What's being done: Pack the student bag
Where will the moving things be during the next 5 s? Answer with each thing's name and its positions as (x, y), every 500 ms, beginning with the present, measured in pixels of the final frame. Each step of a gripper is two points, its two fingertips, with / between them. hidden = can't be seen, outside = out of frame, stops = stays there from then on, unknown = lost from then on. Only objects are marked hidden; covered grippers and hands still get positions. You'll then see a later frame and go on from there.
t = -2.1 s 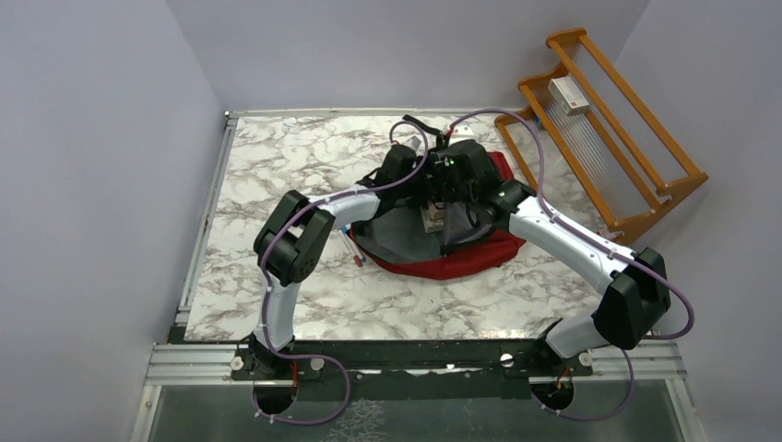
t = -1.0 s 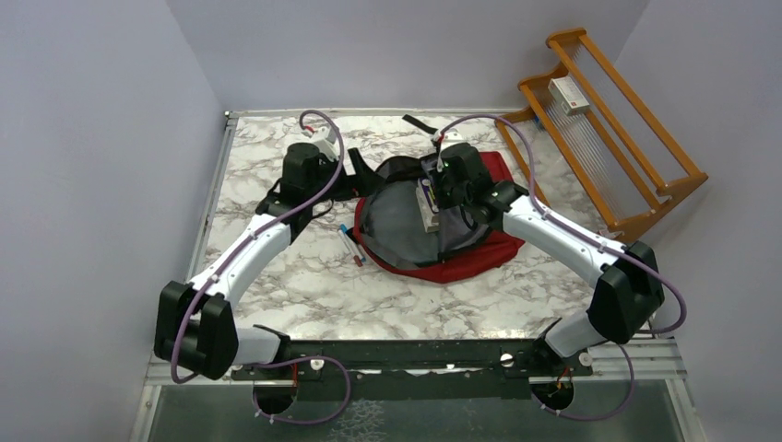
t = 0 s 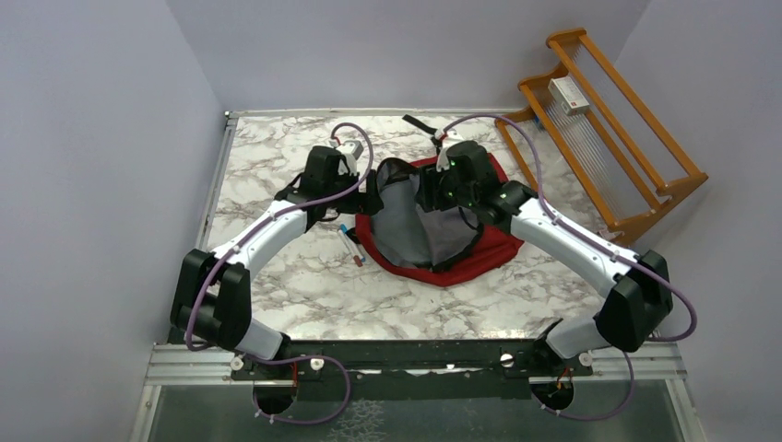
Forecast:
robot's left gripper: (356, 201)/(383, 205) (362, 201)/(383, 207) (369, 206)/(371, 207) (367, 204)/(367, 204) (367, 204)/(367, 204) (367, 204)/(367, 204) (367, 203)/(367, 203) (366, 204)/(366, 204) (361, 206)/(361, 206) (358, 210)/(358, 210) (355, 203)/(355, 203)
robot's right gripper: (418, 196)/(434, 191) (466, 197)/(486, 198) (471, 200)/(488, 204) (468, 209)/(477, 212) (466, 206)/(466, 206) (450, 206)/(450, 206) (417, 215)/(421, 214) (406, 212)/(410, 210) (410, 206)/(417, 205) (419, 212)/(428, 213) (421, 212)/(429, 212)

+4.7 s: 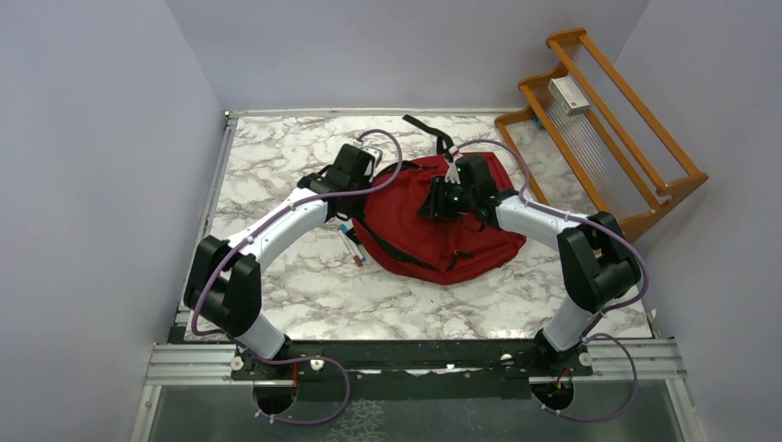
robot's left gripper: (357, 208)/(357, 208) (356, 202)/(356, 202) (364, 211)/(366, 212) (356, 224)/(369, 228) (359, 204)/(382, 211) (423, 228)/(442, 241) (443, 258)/(455, 268) (445, 264)/(456, 272) (448, 261)/(458, 270) (450, 263)/(454, 266) (455, 259)/(455, 259)
robot's right gripper: (420, 212)/(429, 212) (417, 214)/(426, 213) (418, 227)/(425, 225) (422, 240)/(429, 238) (448, 233)/(463, 233) (477, 249)/(492, 253) (475, 262)/(486, 266) stops

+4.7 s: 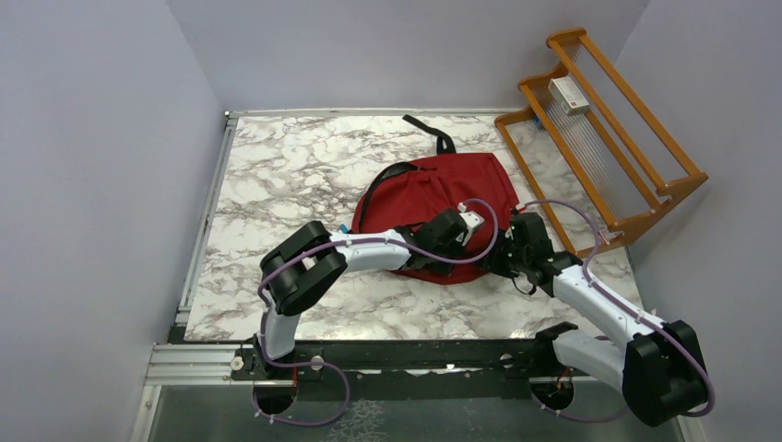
robot's left gripper: (452, 264)/(453, 264) (456, 257)/(456, 257) (460, 260)/(460, 260) (462, 263)/(462, 263) (461, 265)/(461, 265) (445, 255)/(445, 255) (418, 248)/(418, 248) (392, 241)/(392, 241) (376, 229)/(376, 229) (382, 224)/(382, 224) (385, 222)/(385, 222)
robot's right gripper: (475, 263)/(485, 266) (477, 252)/(491, 260) (477, 274)/(488, 290) (473, 262)/(481, 278) (478, 264)/(479, 267) (486, 263)/(486, 263) (490, 263)/(490, 263) (497, 262)/(497, 262) (499, 257)/(499, 258) (498, 228)/(514, 235) (416, 241)/(429, 227)

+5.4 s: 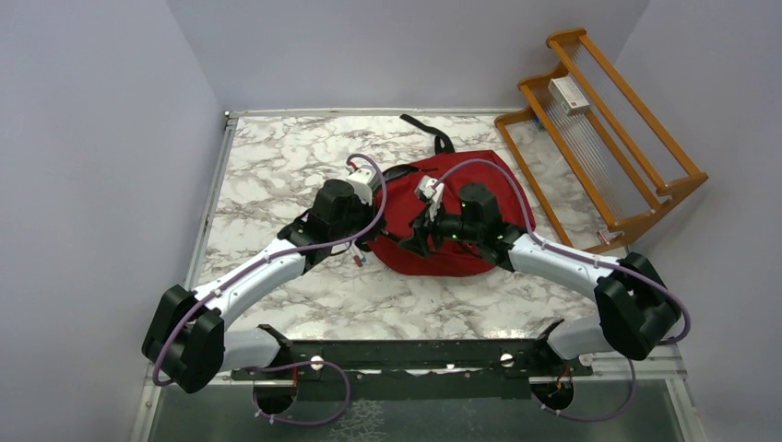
red backpack: (452, 214) (452, 214) (452, 214) (452, 216) (452, 218) (453, 222) (453, 222) (453, 222) (453, 222) (455, 225) (458, 231)
robot's left gripper: (386, 221)/(386, 221) (387, 221)/(387, 221) (386, 220)/(386, 220) (377, 212)/(377, 212) (369, 191)/(369, 191) (384, 177)/(384, 177) (387, 174)/(387, 174) (389, 174)/(389, 174) (390, 174)/(390, 174) (391, 177)/(391, 177) (396, 183)/(396, 183)
robot's right gripper: (398, 244)/(406, 226) (391, 247)/(397, 232) (392, 241)/(393, 240) (397, 250)/(397, 250) (406, 264)/(406, 264) (413, 275)/(413, 273) (405, 238)/(415, 230) (384, 203)/(398, 202) (384, 203)/(389, 203) (386, 214)/(386, 214) (390, 237)/(390, 237)

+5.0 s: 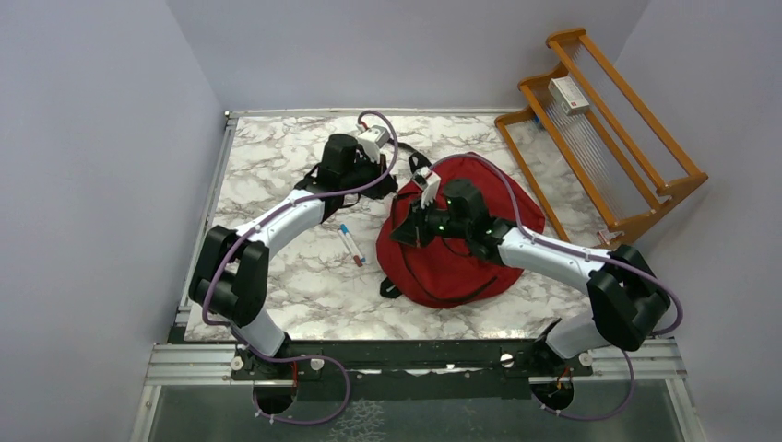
red backpack: (458, 231) (466, 241) (468, 245) (468, 245) (466, 246) (465, 247) (462, 246) (451, 237) (442, 227) stops
robot's left gripper: (396, 183)/(396, 183) (407, 195)/(407, 195) (412, 204)/(412, 204) (411, 200)/(414, 201) (382, 174)/(406, 181) (388, 237)/(416, 241) (400, 249)/(404, 250) (387, 222)/(387, 222) (377, 195)/(379, 195) (372, 168)/(388, 173) (407, 184)/(421, 194)
robot's right gripper: (390, 237)/(390, 237) (403, 264)/(403, 264) (408, 277)/(408, 277) (409, 278)/(410, 273) (425, 237)/(436, 232) (463, 222)/(485, 225) (470, 220)/(492, 224) (472, 223)/(494, 227) (484, 232)/(502, 238) (485, 241)/(494, 246) (478, 245)/(485, 250)

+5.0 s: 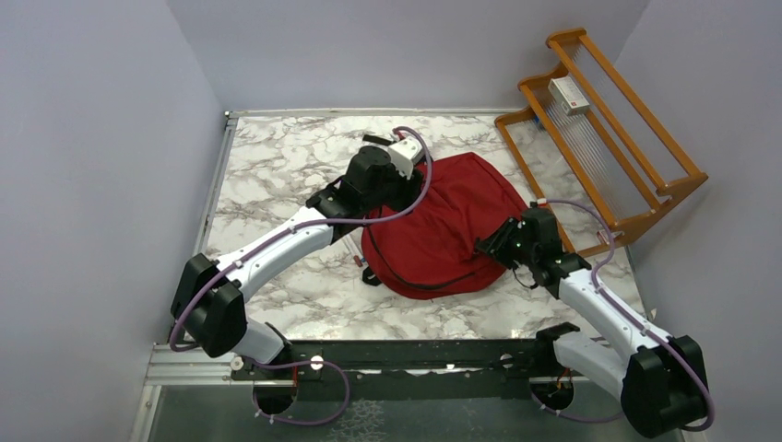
robot's left gripper: (409, 185)/(423, 195) (435, 195)/(448, 206) (458, 202)/(469, 214) (468, 208)/(479, 219) (474, 216)/(487, 229) (472, 224)/(486, 237) (468, 228)/(482, 241) (466, 236)/(481, 249) (469, 240)/(479, 247) (473, 244)/(476, 246) (474, 243)/(478, 246)

